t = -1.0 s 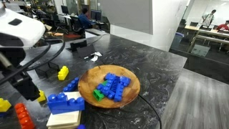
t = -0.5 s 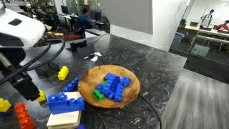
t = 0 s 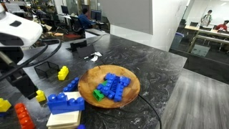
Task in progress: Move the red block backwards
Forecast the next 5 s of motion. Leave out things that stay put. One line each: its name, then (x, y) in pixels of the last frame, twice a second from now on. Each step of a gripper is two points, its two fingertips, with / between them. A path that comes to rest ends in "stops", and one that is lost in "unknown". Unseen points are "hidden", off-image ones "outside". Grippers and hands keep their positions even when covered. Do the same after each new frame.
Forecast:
gripper: (33, 96)/(18, 81) (25, 99)/(12, 87) (26, 99)/(12, 87) (19, 104)/outside (18, 109)/outside (26, 103)/outside (27, 102)/outside (27, 102)/outside (34, 103)/(7, 111) (32, 111)/(4, 120) (33, 110)/(13, 116)

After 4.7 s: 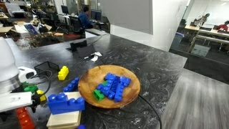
long red block: (24, 117) (25, 117) (21, 117) (16, 114) (15, 108) (23, 96) (41, 80) (52, 78) (55, 81) (55, 83) (57, 85)
gripper: (33, 111)/(6, 119) (31, 110)/(17, 114) (29, 111)/(19, 113) (23, 108)/(13, 108) (25, 102)/(17, 102) (32, 92)/(24, 91) (49, 75)/(43, 74) (59, 75)/(53, 74) (63, 78)/(58, 77) (60, 81)/(55, 80) (61, 81)/(53, 80)

